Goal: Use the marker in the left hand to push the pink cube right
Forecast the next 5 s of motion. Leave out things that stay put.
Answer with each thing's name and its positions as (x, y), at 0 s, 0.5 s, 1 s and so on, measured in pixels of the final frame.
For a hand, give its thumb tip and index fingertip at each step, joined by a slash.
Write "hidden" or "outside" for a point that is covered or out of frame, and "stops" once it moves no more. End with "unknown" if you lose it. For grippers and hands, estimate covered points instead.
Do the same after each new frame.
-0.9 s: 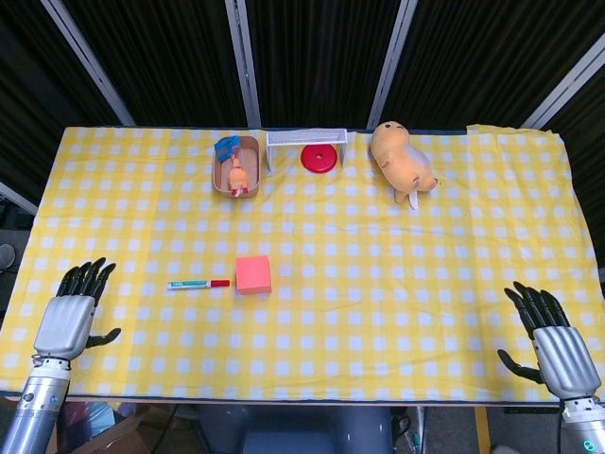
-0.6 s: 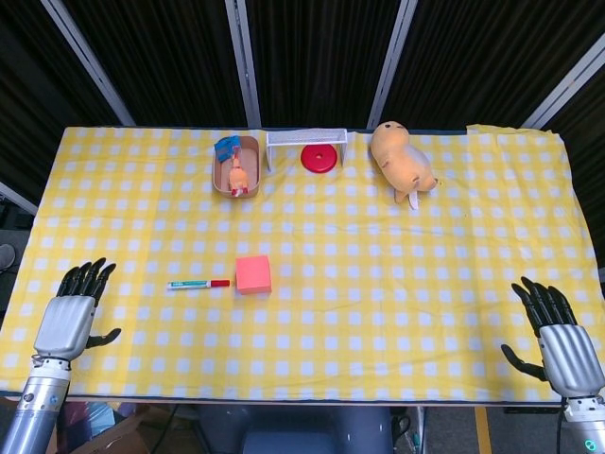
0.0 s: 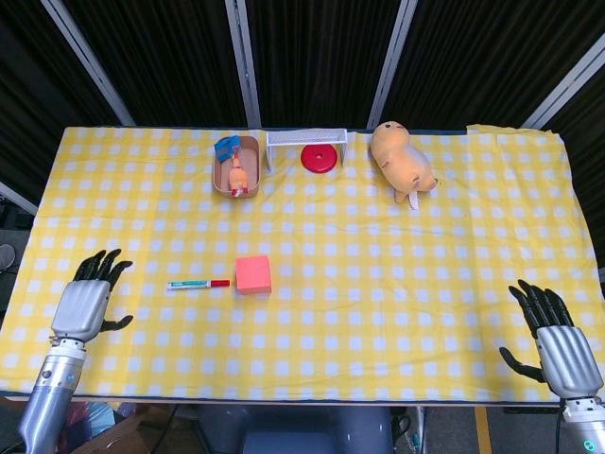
red-capped marker: (199, 285) (199, 285) (199, 285) (199, 285) (198, 282) (197, 279) (222, 280) (244, 278) (250, 280) (260, 280) (279, 279)
pink cube: (253, 274) (253, 274) (253, 274) (253, 274) (253, 274) (253, 274) (270, 275) (291, 276) (296, 277) (307, 278) (325, 278)
left robot hand: (131, 317)/(131, 263) (165, 297)/(164, 276) (181, 290)/(181, 277) (188, 288)/(188, 279) (188, 286)/(188, 278) (186, 285)/(186, 276) (215, 285)/(214, 276) (233, 283)/(233, 274) (238, 285)/(237, 276) (249, 285)/(249, 276) (268, 285)/(268, 275)

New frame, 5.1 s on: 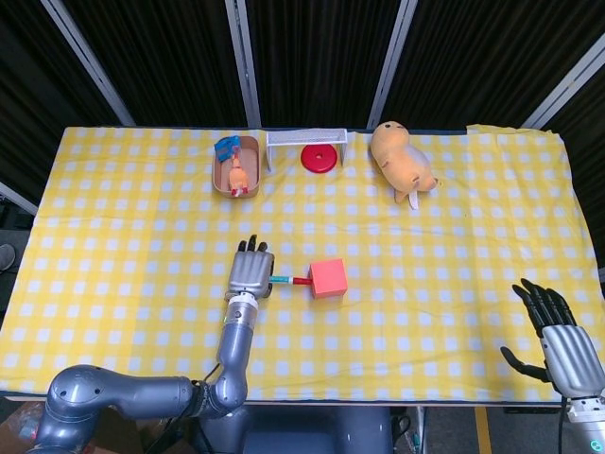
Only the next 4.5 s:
red-capped marker: (282, 279) (281, 277) (289, 278) (313, 281) (316, 282) (273, 276) (215, 272) (200, 276) stops
pink cube: (328, 278) (332, 277) (337, 277) (361, 280) (371, 281) stops
left robot hand: (270, 285)/(270, 275) (270, 282)/(270, 273) (278, 283)/(278, 273) (302, 285)/(303, 275) (305, 286)/(306, 276) (262, 280)/(262, 271) (204, 277)/(204, 268) (186, 283)/(186, 268) (171, 289)/(170, 252) (155, 296)/(151, 236)

